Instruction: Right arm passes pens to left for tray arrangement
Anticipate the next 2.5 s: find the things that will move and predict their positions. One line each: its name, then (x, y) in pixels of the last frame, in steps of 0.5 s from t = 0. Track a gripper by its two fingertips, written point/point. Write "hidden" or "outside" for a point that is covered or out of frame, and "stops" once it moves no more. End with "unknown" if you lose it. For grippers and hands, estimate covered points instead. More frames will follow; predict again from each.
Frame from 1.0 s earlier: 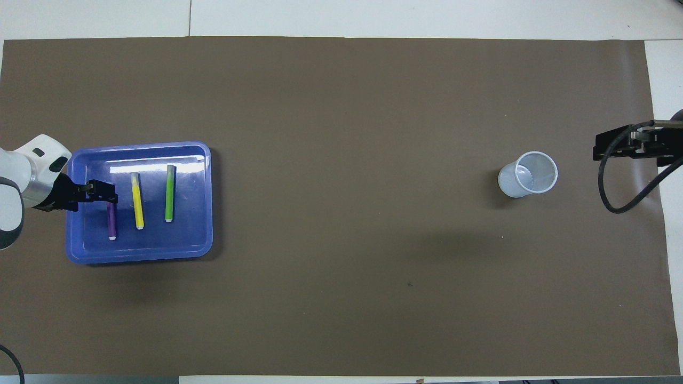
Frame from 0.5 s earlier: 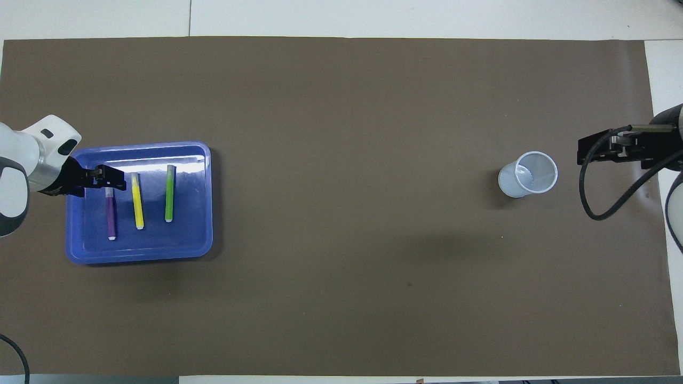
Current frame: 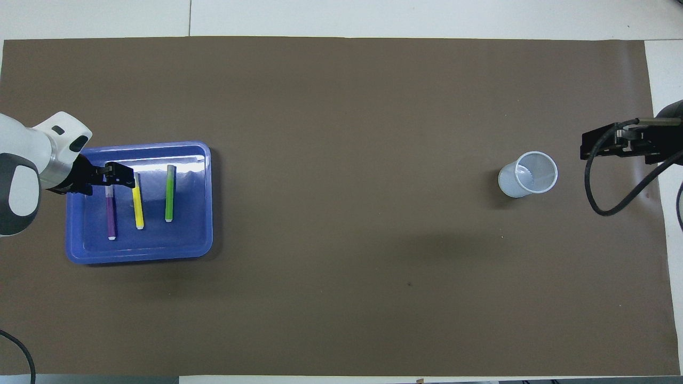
robot's left gripper: (130, 182)/(90, 190) (126, 179)/(81, 186) (88, 199)/(31, 207) (80, 188)/(22, 198) (85, 187)/(29, 197) (76, 183)/(18, 193)

